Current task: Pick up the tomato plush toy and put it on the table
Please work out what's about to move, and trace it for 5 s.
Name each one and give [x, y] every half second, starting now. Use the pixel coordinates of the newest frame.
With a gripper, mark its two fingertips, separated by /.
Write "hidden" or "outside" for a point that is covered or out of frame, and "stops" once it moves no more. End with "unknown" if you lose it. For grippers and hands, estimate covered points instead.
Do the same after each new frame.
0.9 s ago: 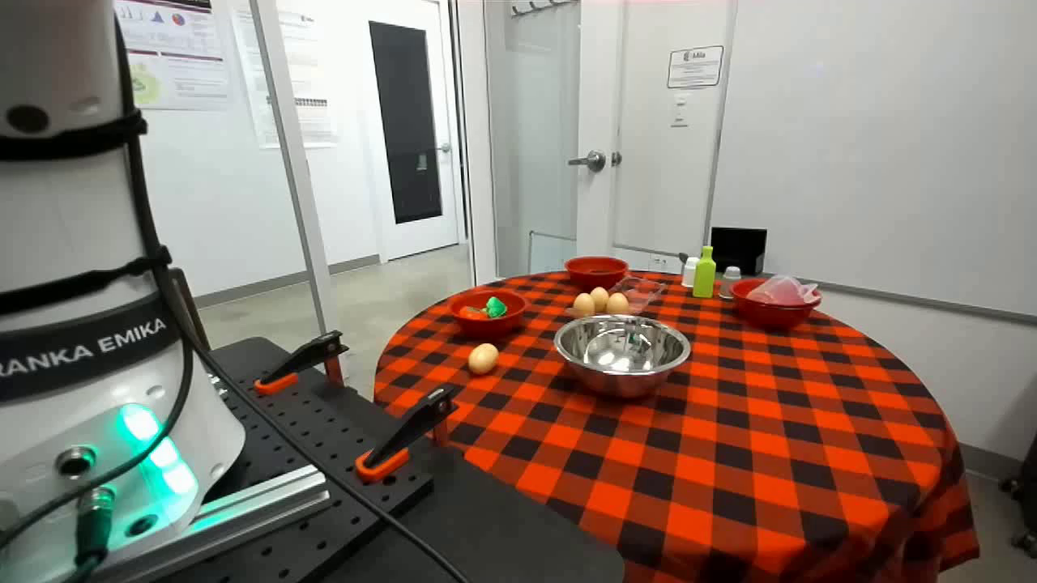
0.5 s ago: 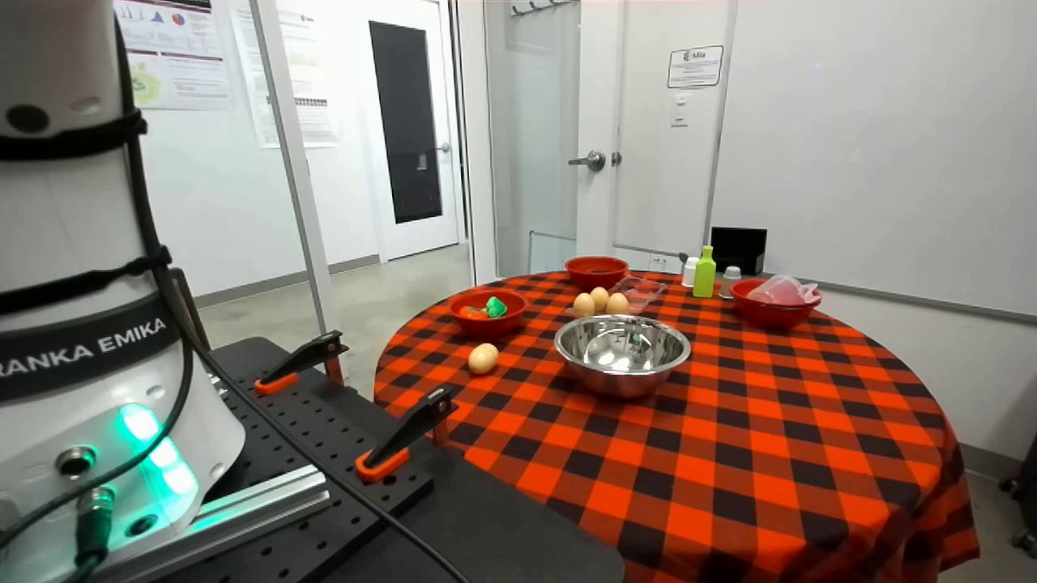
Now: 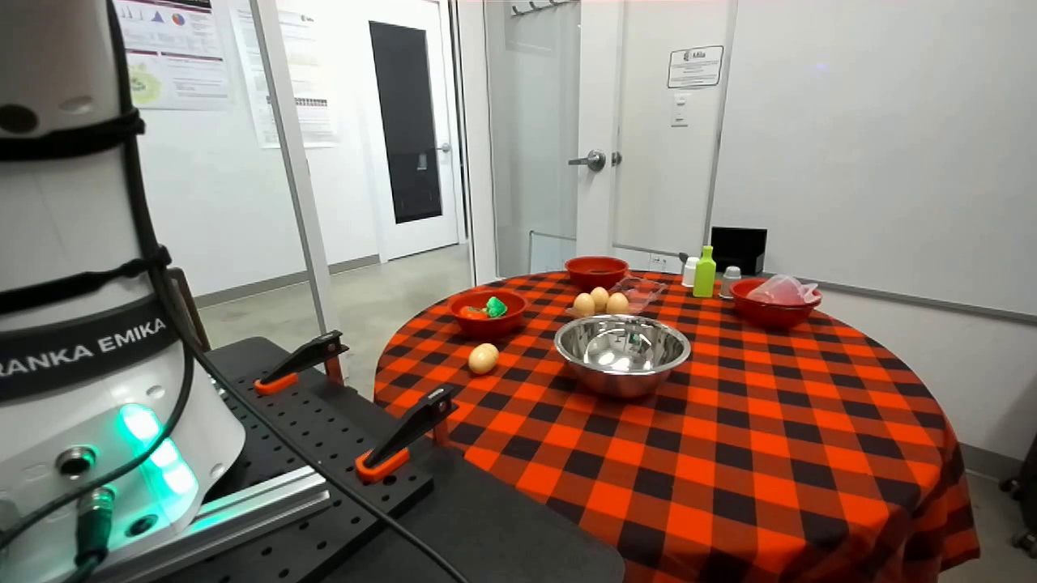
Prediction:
gripper: outside [390, 42]/[359, 49] [411, 129]/[380, 127] [419, 180]/[390, 172] [430, 219]/[407, 208] [448, 251]/[430, 239] [465, 277]/[449, 265] [473, 298]/[458, 286] [475, 309]/[461, 297] [476, 315]/[462, 302] [476, 323]/[463, 310]

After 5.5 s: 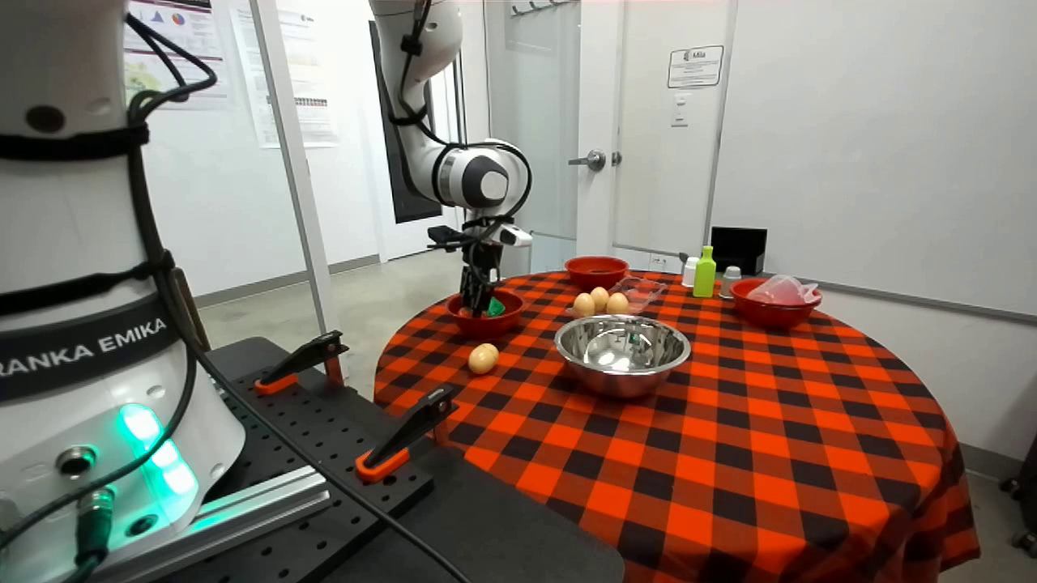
red tomato plush toy: [473, 316] [474, 308] [468, 274] [471, 266] [481, 285] [492, 306] [498, 328] [501, 339] [504, 348] stops
gripper: [474, 327]/[465, 318] [475, 323]/[467, 314] [470, 282]/[463, 273] [468, 272]/[464, 262] [480, 296]/[481, 285] [487, 317]/[490, 304] [493, 338]/[496, 325] [499, 350]/[503, 337] [500, 361]/[505, 347] [499, 363]/[507, 343] [497, 337]/[505, 318]

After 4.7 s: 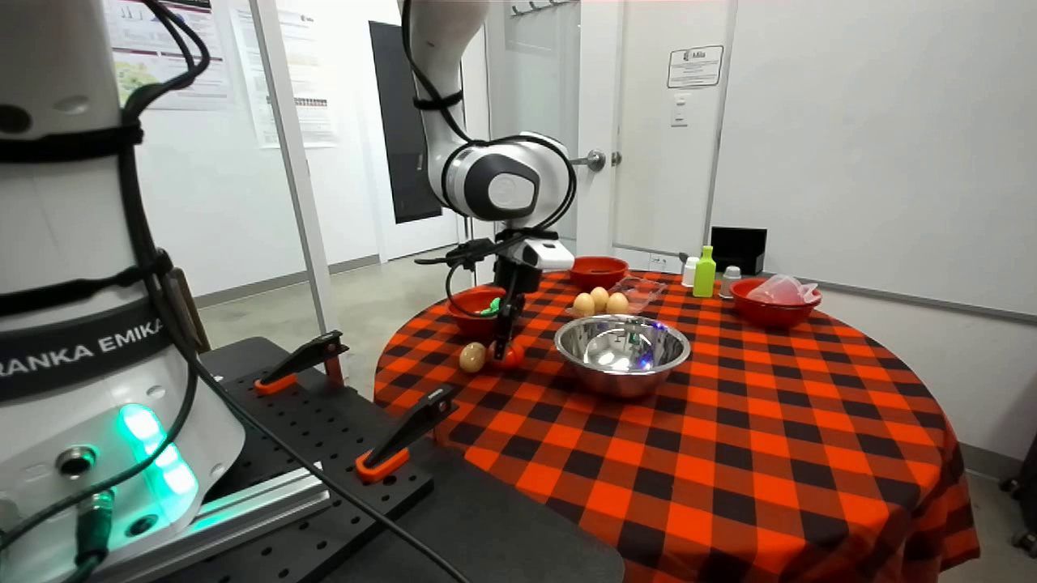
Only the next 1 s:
gripper: [500, 360]/[508, 340] [489, 320]/[496, 301] [459, 275]/[462, 258]

